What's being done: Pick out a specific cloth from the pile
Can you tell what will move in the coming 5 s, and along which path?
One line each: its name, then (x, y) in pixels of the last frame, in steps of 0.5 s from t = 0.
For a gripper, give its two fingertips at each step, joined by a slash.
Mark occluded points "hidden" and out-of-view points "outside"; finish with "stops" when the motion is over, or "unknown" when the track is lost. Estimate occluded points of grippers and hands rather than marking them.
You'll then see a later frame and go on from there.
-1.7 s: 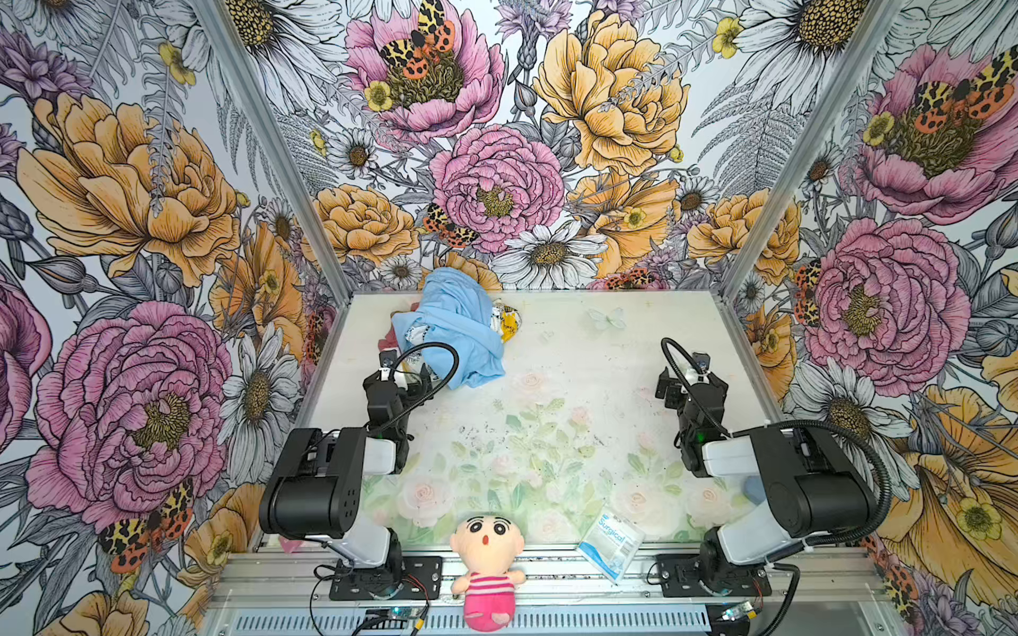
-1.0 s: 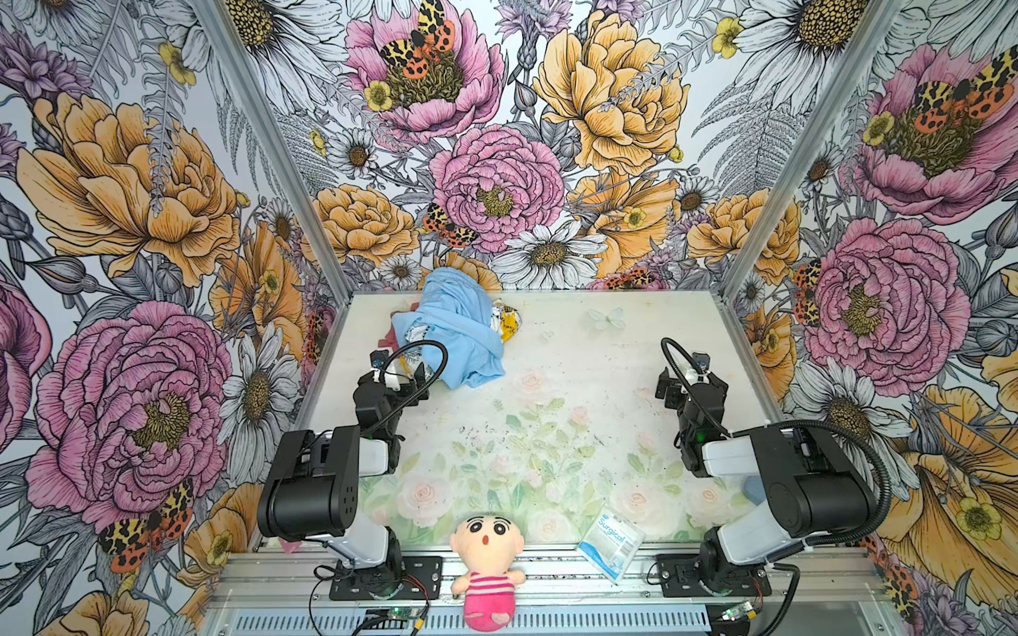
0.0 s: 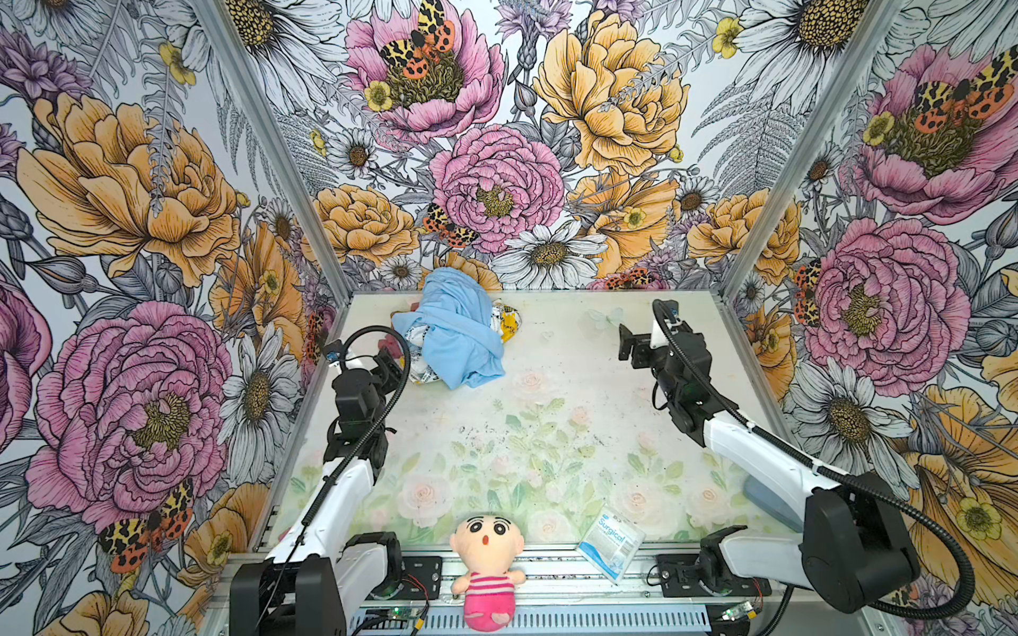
dark red cloth: (401, 331) (401, 331) (401, 331) (401, 331) (401, 331) (393, 324) (392, 318) (404, 299) (428, 268) (537, 264) (619, 338)
robot's left gripper: (355, 365)/(385, 349) (350, 371)/(361, 354) (373, 353)/(386, 339) (378, 354)/(392, 343) (388, 349)/(389, 348) (372, 321)/(373, 321) (357, 273)/(358, 272) (383, 254)/(384, 254) (365, 104)/(366, 104) (520, 87)/(521, 87) (635, 241)/(639, 245)
robot's right gripper: (619, 327)/(662, 324) (484, 346)/(518, 325) (467, 370)/(501, 346) (477, 378)/(511, 355) (478, 377)/(513, 354) (479, 378)/(514, 355) (480, 377)/(516, 354) (485, 379)/(521, 356) (500, 377)/(536, 356) (597, 342)/(641, 339) (670, 348)/(720, 355)

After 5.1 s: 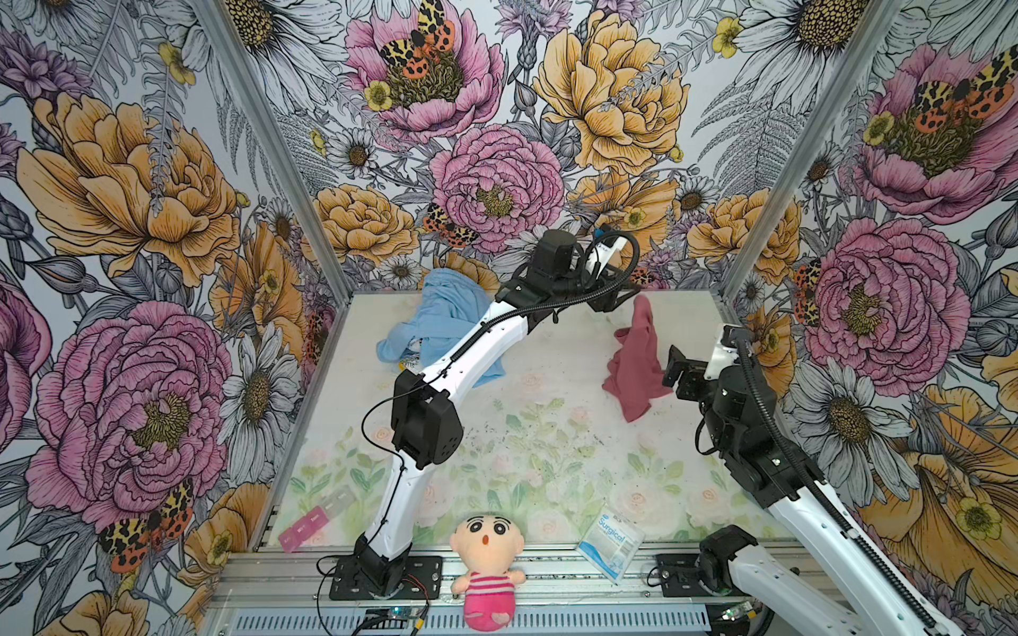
dark red cloth: (638, 366) (635, 379) (635, 382) (638, 373) (694, 296) (700, 274) (649, 314) (646, 317) (651, 329) stops
robot's left gripper: (622, 273)/(639, 288) (531, 328)/(564, 356) (513, 351)/(547, 378) (518, 345)/(552, 371) (519, 337)/(553, 365) (516, 341)/(550, 370) (510, 347)/(545, 375) (517, 348)/(551, 374) (519, 345)/(553, 372) (517, 343)/(552, 370) (526, 348)/(560, 375)
robot's right gripper: (670, 349)/(720, 356) (631, 348)/(669, 352) (622, 365)/(643, 369) (644, 337)/(646, 337) (747, 191)/(750, 192) (734, 189)/(737, 190) (650, 241)/(652, 242) (702, 273)/(704, 274) (655, 282)/(658, 283) (642, 307)/(644, 307) (672, 326)/(673, 327)

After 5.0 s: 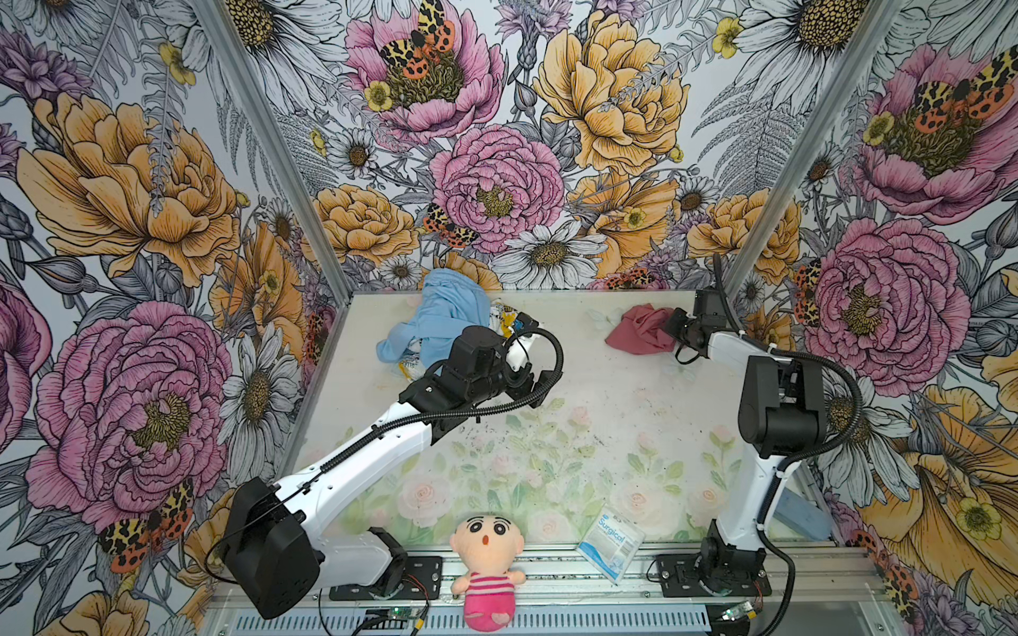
robot's right gripper: (671, 323)/(673, 324) (658, 321)/(685, 333) (699, 333)/(715, 342) (690, 330)/(702, 337) (686, 339)/(687, 340) (681, 322)/(682, 323) (686, 332)/(697, 338) (686, 336)/(690, 338) (688, 327)/(689, 328) (648, 308)/(649, 308) (634, 322)/(635, 322)

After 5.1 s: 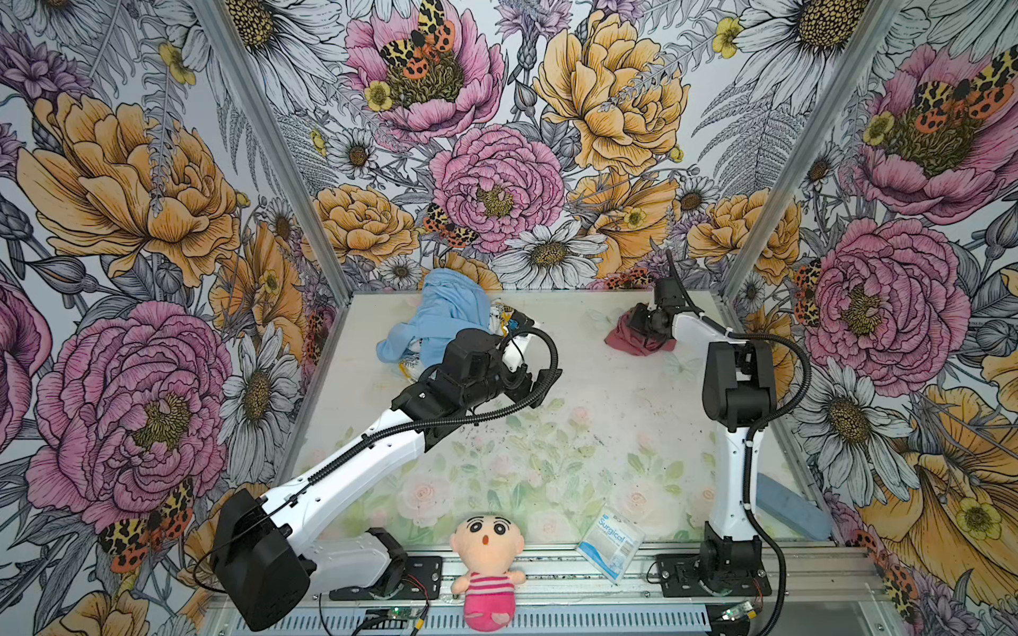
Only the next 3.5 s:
robot's left gripper: (525, 346)/(560, 373) (515, 341)/(550, 366) (506, 335)/(541, 360) (507, 335)/(542, 360) (502, 329)/(538, 354) (471, 336)/(510, 353) (362, 395)/(405, 385) (371, 379)/(415, 375)
robot's right gripper: (635, 323)/(636, 324) (636, 312)/(659, 325) (643, 296)/(666, 310) (624, 312)/(651, 329) (629, 338)/(664, 350) (644, 324)/(683, 334) (673, 392)/(714, 401) (670, 379)/(710, 385)

